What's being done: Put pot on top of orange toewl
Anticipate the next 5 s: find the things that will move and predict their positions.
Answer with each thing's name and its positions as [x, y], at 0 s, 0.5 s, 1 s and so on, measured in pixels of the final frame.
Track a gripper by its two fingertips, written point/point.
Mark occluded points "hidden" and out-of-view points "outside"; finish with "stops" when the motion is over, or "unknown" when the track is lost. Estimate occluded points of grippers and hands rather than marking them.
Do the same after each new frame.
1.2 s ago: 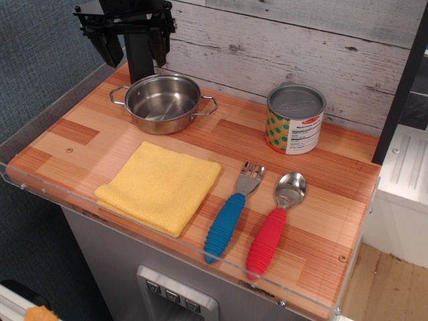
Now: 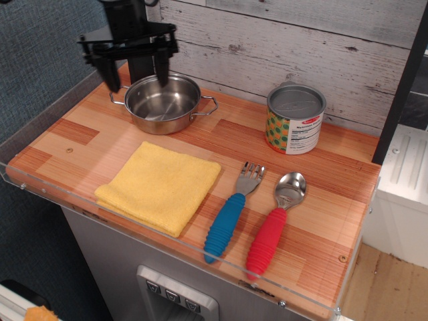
silver pot with two handles: [163, 104] [163, 104] [163, 104] [163, 104] [159, 102] [154, 100] [149, 97] [145, 98] [144, 118] [148, 138] [150, 156]
black robot gripper: [115, 92]/[163, 86] [138, 92]/[180, 97] [151, 101]/[187, 115] [161, 112]/[191, 131] [164, 115]/[187, 130] [166, 116]/[181, 126] [167, 116]/[174, 121] [171, 119]/[178, 124] [174, 138]/[183, 142] [183, 154]/[193, 158] [187, 169]/[198, 172]

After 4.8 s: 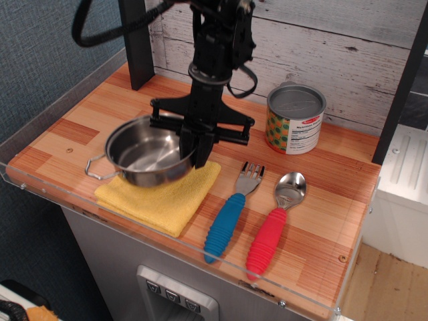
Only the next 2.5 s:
silver pot with two handles: [151, 150] [149, 163] [148, 176] stops
black robot gripper: [188, 165]/[199, 168] [185, 176]/[197, 179] [183, 187]/[195, 190] [166, 176]/[211, 182] [154, 150]/[209, 152] [142, 121]/[195, 122]

